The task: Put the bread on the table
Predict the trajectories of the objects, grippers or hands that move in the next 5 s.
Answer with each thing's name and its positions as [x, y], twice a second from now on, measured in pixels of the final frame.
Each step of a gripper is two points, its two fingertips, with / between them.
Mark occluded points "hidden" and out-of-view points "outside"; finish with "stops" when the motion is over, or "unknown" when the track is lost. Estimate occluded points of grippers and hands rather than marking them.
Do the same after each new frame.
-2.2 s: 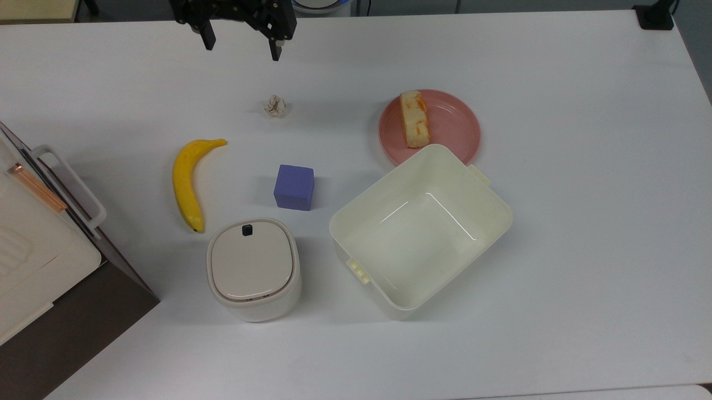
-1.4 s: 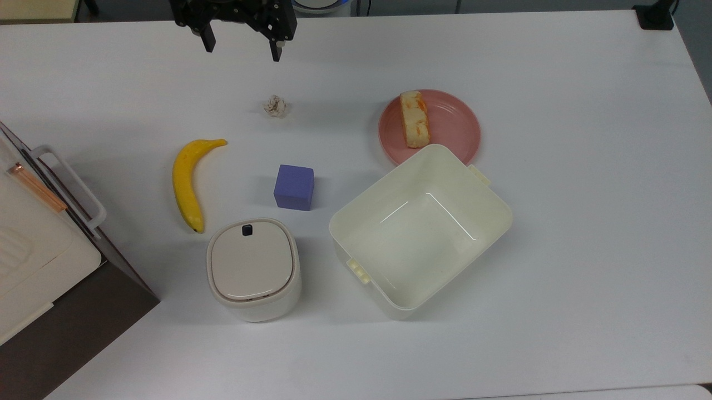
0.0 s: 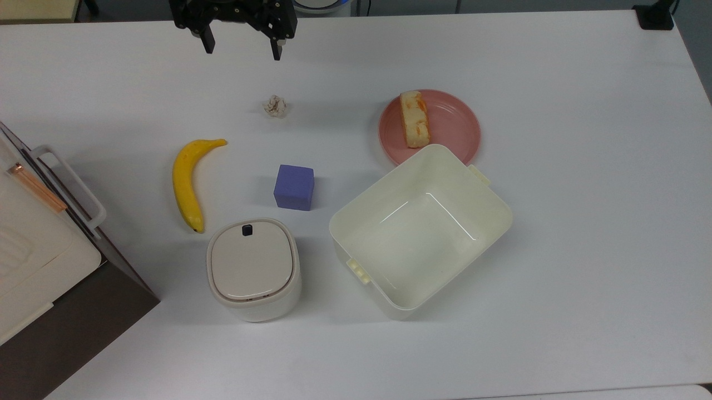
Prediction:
piece of bread: [415, 119] [415, 119] [415, 119] [415, 119] [415, 119] [415, 119] [414, 119] [413, 120] [405, 123] [395, 112] [356, 98]
pink plate: [429, 131] [429, 131] [429, 131] [429, 131] [429, 131] [429, 131] [429, 131] [428, 131] [420, 133] stops
gripper: [215, 51]/[276, 58] [214, 52]/[276, 57] [215, 53]/[276, 57] [247, 76]/[307, 79] [315, 94]/[368, 98] [354, 78]/[404, 79] [389, 91]/[436, 96] [382, 109]/[423, 114] [390, 115]/[411, 117] [393, 115]/[399, 115] [357, 83]/[361, 82]

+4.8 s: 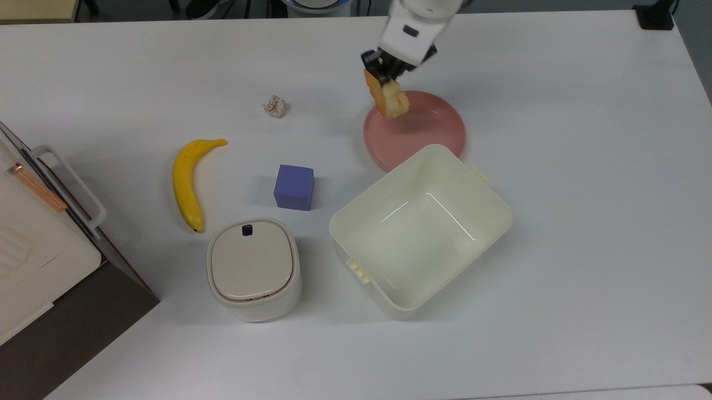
piece of bread: [386, 91] [314, 108] [302, 125] [313, 139] [335, 144] [347, 146] stops
gripper: [383, 84]/[387, 83] [310, 96]/[314, 95] [299, 117]/[303, 116] [309, 128]/[313, 128] [330, 142]/[348, 140] [310, 141]/[355, 138] [253, 107]/[308, 107] [217, 72]/[276, 76] [199, 58]/[259, 68] [194, 52]/[255, 64] [202, 49]/[262, 61]

